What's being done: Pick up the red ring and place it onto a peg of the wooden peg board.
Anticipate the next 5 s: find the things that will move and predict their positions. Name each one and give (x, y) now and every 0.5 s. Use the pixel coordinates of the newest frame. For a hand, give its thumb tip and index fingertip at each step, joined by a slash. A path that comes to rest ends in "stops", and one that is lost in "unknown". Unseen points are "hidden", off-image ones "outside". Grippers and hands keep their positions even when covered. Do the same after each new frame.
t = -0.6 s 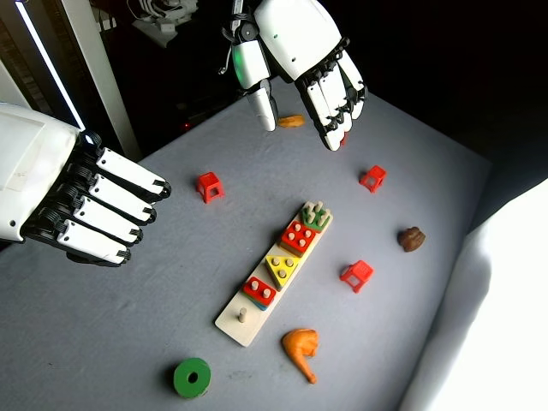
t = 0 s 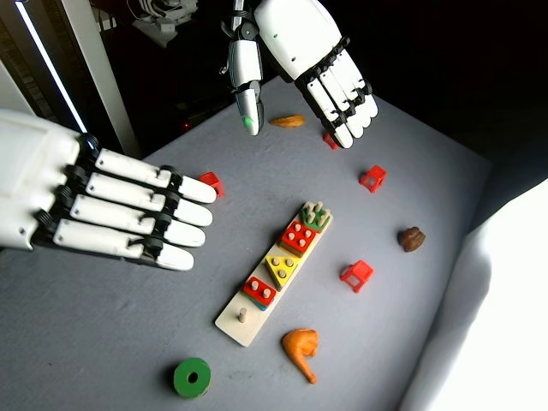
left robot hand: (116, 180)/(213, 195) (127, 256)/(223, 273) (139, 332)/(233, 352) (158, 366)/(243, 389) (169, 370)/(235, 388) (174, 367)/(228, 382) (176, 361)/(224, 375) (177, 355)/(219, 369) (210, 315)/(254, 329) (221, 300)/(261, 311) (225, 301)/(264, 311)
right robot hand: (254, 133)/(348, 146) (257, 132)/(346, 144) (259, 131)/(345, 142) (261, 131)/(347, 140) stops

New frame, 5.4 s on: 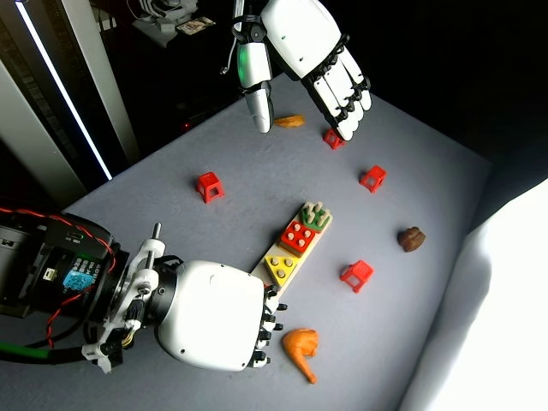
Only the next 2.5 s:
left robot hand: (225, 304)/(264, 313) (226, 308)/(265, 318) (220, 293)/(280, 311) (218, 270)/(287, 305) (176, 196)/(271, 268) (104, 199)/(198, 291)

